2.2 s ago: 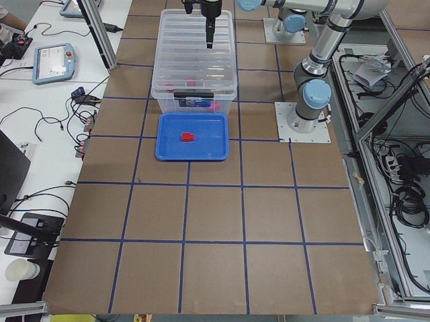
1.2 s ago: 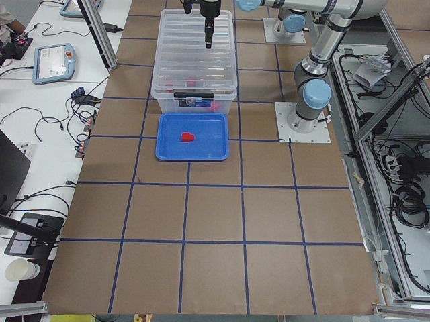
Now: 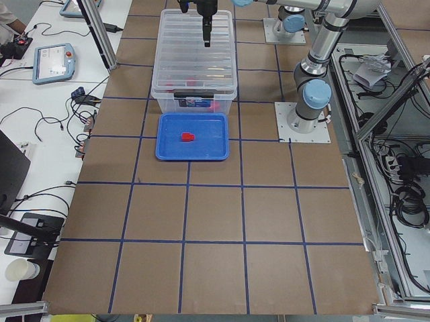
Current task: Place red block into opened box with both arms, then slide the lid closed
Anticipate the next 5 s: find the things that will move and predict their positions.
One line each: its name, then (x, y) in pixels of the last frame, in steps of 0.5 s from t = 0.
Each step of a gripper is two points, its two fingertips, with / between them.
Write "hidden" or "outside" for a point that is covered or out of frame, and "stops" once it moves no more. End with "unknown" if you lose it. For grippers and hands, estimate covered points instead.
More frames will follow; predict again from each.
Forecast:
red block: (187, 137) (187, 137) (187, 137) (187, 137) (187, 137) (187, 137) (187, 137) (187, 137) (187, 137) (185, 134) (182, 113)
clear plastic box lid: (196, 50) (196, 50) (195, 47) (195, 45) (195, 42) (195, 38) (196, 33) (196, 29) (197, 25) stops
robot's left gripper: (207, 48)/(208, 34) (206, 47)/(207, 34) (204, 53)/(205, 39) (204, 68)/(203, 54) (195, 99)/(196, 83) (188, 125)/(191, 108) (184, 137)/(187, 121) (184, 144)/(187, 129) (186, 146)/(188, 135) (184, 142)/(185, 136) (174, 120)/(175, 114)
robot's right gripper: (196, 5)/outside (194, 11)/(197, 2) (193, 14)/(197, 5) (193, 13)/(197, 5) (193, 11)/(196, 2) (192, 6)/outside (192, 5)/outside (193, 2)/outside outside stops

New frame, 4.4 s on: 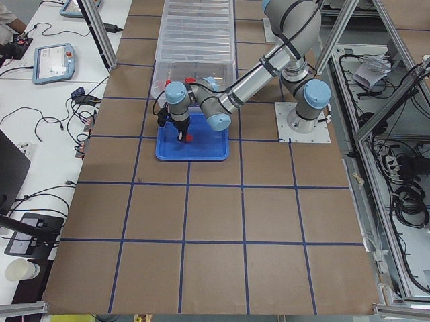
red block: (186, 138) (183, 117) (179, 96) (181, 87) (187, 88) (191, 89) hidden hidden hidden hidden hidden
robot's left gripper: (185, 143)/(186, 137) (175, 126)/(177, 120) (176, 90)/(177, 84) (184, 76)/(184, 71) (186, 86)/(187, 81) (191, 96)/(191, 91) (193, 101)/(194, 92) (192, 96)/(192, 83) (191, 89)/(191, 78) (192, 65)/(193, 52) (194, 48)/(197, 35)

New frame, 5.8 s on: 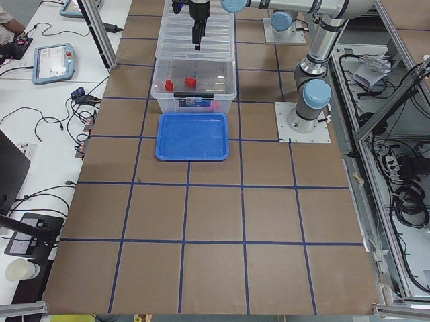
clear plastic box lid: (197, 23) (197, 23) (197, 24) (197, 27) (197, 32) (196, 39) (195, 44) (195, 48) stops
robot's right gripper: outside outside outside outside (198, 0)/outside (197, 6)/outside (197, 11)/(200, 2) (197, 12)/(199, 3) (197, 13)/(199, 4) (194, 6)/outside outside

